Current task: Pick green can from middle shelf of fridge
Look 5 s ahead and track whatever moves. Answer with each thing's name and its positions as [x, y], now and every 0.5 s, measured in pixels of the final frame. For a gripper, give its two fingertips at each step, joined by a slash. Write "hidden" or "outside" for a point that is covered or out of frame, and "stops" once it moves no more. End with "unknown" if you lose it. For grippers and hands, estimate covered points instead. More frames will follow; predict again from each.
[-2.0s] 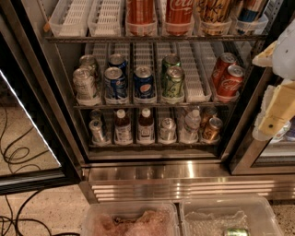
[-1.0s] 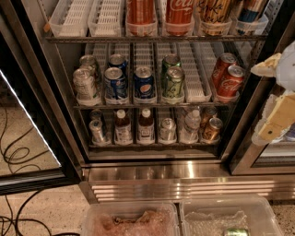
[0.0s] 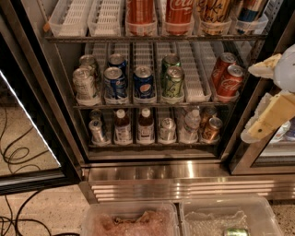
robot gripper: [245, 139]/[250, 70] [224, 134]/[252, 72] [216, 127]/[252, 71] [209, 121]/[250, 72] [198, 112]/[241, 74] [194, 114]/[238, 77] [180, 118]/[227, 87] [176, 115]/[224, 86] [169, 114]/[215, 90] [162, 113]/[206, 93] [158, 113]/[199, 95]

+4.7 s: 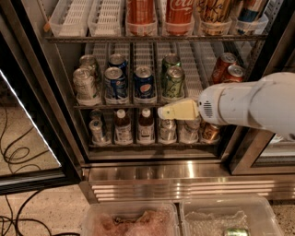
robot gripper: [159, 113]/[203, 94] [157, 113]/[198, 95] [161, 110]/[200, 94] [169, 105]/[207, 91] [177, 100]/[213, 89] [176, 99]/[212, 88] [175, 95]/[210, 85] [172, 89]/[208, 82] [167, 86]/[203, 79] [159, 86]/[198, 76] [152, 88]/[198, 75]

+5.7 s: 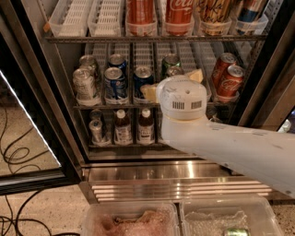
robot gripper: [142, 90]/[198, 74] [140, 92]/[194, 74] [142, 92]/[196, 73] [146, 90]/[200, 73] [150, 88]/[204, 72] [153, 88]/[209, 72] [154, 88]/[207, 71] [159, 86]/[196, 73] [161, 83]/[189, 74] [162, 80]/[186, 74] [162, 79]/[186, 73]

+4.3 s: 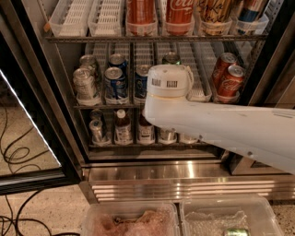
light green can: hidden hidden hidden hidden [175, 76] [176, 81] [182, 87] [187, 92] [193, 100] [194, 103] [186, 97]
dark green can: [170, 70] [170, 70] [170, 71] [170, 72] [171, 76] [172, 80] [173, 83] stops
robot gripper: [162, 80]/[186, 74] [162, 79]/[186, 73] [162, 78]/[186, 73] [162, 75]/[187, 70] [161, 72]/[187, 67] [163, 76]/[189, 71] [168, 82]/[195, 77] [174, 87]/[201, 81] [179, 95]/[207, 88] [178, 97]/[208, 90] [168, 91]/[198, 83]

